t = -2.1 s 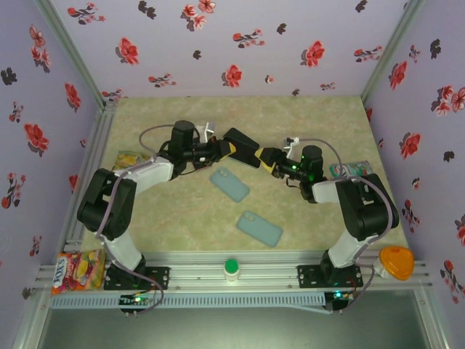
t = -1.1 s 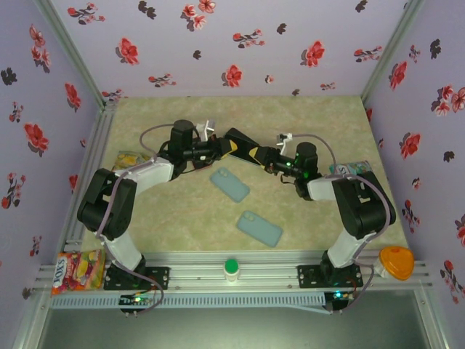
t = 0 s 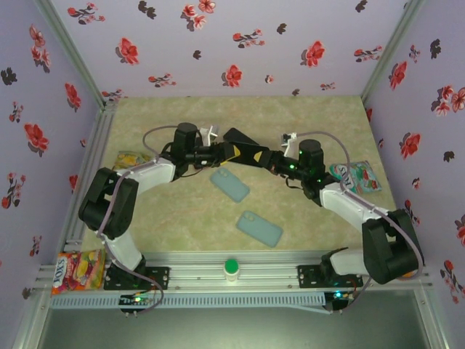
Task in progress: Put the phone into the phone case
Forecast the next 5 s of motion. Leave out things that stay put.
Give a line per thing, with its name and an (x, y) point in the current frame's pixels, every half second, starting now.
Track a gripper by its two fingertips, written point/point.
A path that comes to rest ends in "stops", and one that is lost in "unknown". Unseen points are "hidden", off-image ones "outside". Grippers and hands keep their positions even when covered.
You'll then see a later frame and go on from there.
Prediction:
black phone: (248, 154) (244, 165) (245, 167) (247, 172) (247, 175) (248, 177) (249, 180) (247, 183) (242, 188) (241, 186) (238, 187)
robot's left gripper: (234, 156)/(238, 152) (212, 150)/(217, 146) (207, 157)/(213, 153) (208, 172)/(215, 169) (210, 173)/(217, 170) (211, 174)/(218, 171) (215, 178)/(222, 175) (214, 181)/(221, 178) (210, 177)/(217, 174) (212, 173)/(219, 170) (212, 173)/(219, 170)
robot's right gripper: (256, 157)/(257, 158) (252, 166)/(254, 167) (252, 168)/(254, 169) (255, 175)/(256, 175) (253, 177)/(254, 178) (255, 179)/(256, 180) (256, 179)/(257, 180) (252, 185)/(253, 186) (247, 188)/(248, 189) (245, 187)/(246, 188) (242, 188)/(244, 190)

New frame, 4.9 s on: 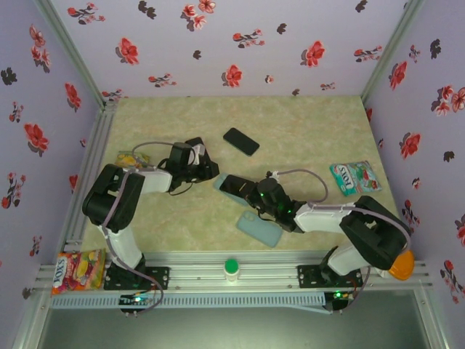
black phone: (238, 188) (235, 187) (232, 185) stops
robot's right gripper: (243, 188)/(244, 190) (241, 188)/(242, 190) (238, 186)/(240, 188) (236, 185)/(237, 187) (235, 185)/(237, 187) (236, 188)/(241, 192) (234, 186)/(242, 193) (231, 184)/(243, 193) (228, 182)/(244, 192) stops

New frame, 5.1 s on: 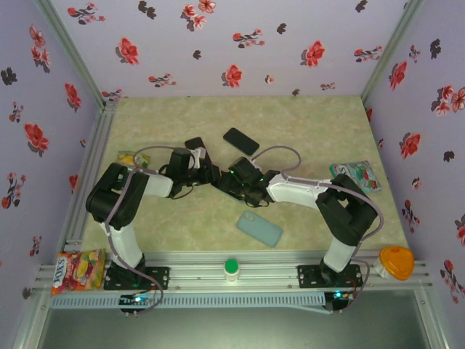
robot's right gripper: (225, 185)/(247, 196) (226, 186)/(247, 196) (226, 186)/(248, 196) (226, 181)/(248, 191) (239, 178)/(256, 186) (243, 182)/(246, 184) (239, 198)/(240, 198) (241, 200)/(242, 200) stops

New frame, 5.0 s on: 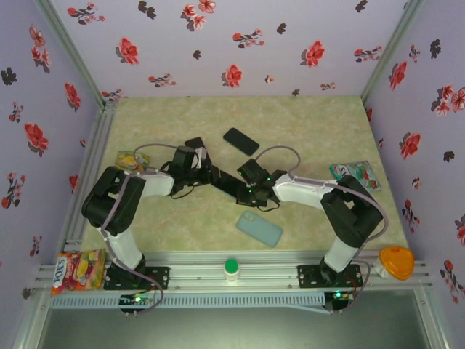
robot's right gripper: (243, 201)/(243, 201) (243, 201)/(243, 201) (243, 201)/(243, 201) (243, 202)/(243, 202) (242, 203)/(243, 203) (242, 203)/(242, 203) (242, 200)/(242, 201) (250, 188)/(250, 188) (253, 185)/(254, 185) stops

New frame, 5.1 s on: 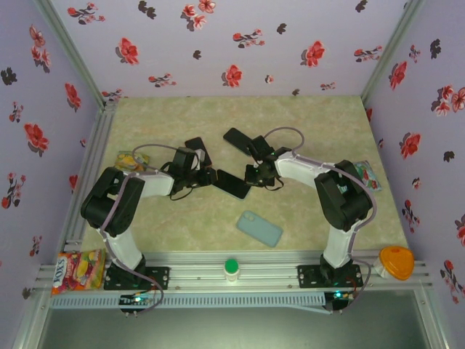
robot's left gripper: (209, 178)/(216, 176) (209, 178)/(216, 176) (209, 178)/(216, 176) (209, 178)/(216, 177) (209, 178)/(216, 177) (209, 178)/(216, 177) (208, 178)/(215, 177) (206, 171)/(213, 170) (201, 189)/(207, 188) (205, 194)/(210, 193) (212, 184)/(217, 182)
robot's right gripper: (252, 183)/(252, 183) (251, 182)/(252, 182) (251, 183)/(252, 183) (251, 184)/(251, 184) (250, 185)/(250, 185) (249, 186)/(250, 186) (247, 186)/(247, 186) (246, 184)/(247, 184) (243, 185)/(244, 185) (243, 178)/(244, 178) (243, 176)/(244, 176)

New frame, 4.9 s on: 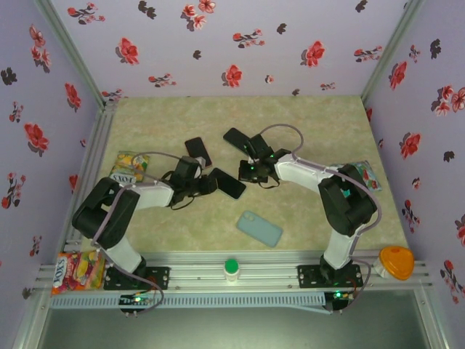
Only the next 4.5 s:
black phone: (227, 183) (230, 182) (235, 180) (237, 180) (236, 180) (235, 180) (234, 179) (231, 172) (227, 163) (226, 161)
light blue phone case: (227, 184) (230, 183) (235, 181) (237, 180) (236, 181) (235, 181) (234, 179) (231, 173) (227, 164) (226, 162)
robot's left gripper: (210, 185)/(216, 184) (213, 183)/(218, 181) (218, 176)/(223, 174) (220, 172)/(225, 171) (211, 164)/(216, 163) (201, 170)/(207, 169) (197, 171)/(203, 170) (195, 171)/(201, 169) stops
robot's right gripper: (243, 176)/(244, 177) (245, 177)/(247, 178) (248, 179)/(249, 179) (252, 192)/(254, 192) (248, 203)/(250, 203) (246, 201)/(248, 201) (245, 200)/(247, 200) (238, 191)/(240, 191) (232, 174)/(234, 174) (239, 179)/(245, 179)

